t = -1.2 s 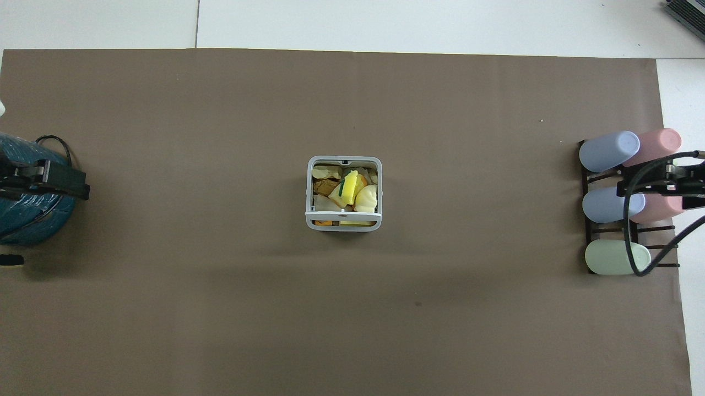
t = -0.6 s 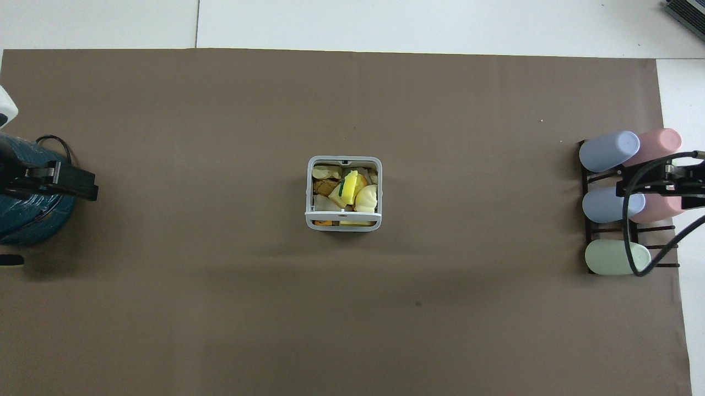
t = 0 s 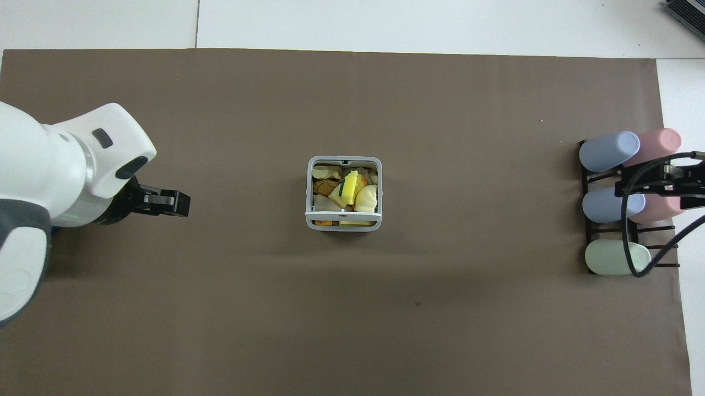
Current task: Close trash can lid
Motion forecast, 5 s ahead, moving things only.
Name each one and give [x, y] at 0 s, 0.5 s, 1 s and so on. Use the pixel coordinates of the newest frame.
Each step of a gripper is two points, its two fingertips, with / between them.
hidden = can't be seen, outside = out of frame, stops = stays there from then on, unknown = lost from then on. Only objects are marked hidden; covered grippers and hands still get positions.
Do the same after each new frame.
white trash can lid: [344, 219] [344, 219] [344, 218] [344, 209] [344, 196] stops
robot's left gripper: [181, 206]/[137, 202] [250, 216]/[249, 216] [317, 217]/[316, 217] [334, 200]/[334, 200] [338, 181]/[338, 181] [349, 177]/[349, 177] [348, 180]/[348, 180] [294, 198]/[291, 198] [192, 170]/[149, 167] [90, 160]/[31, 156] [50, 162]/outside

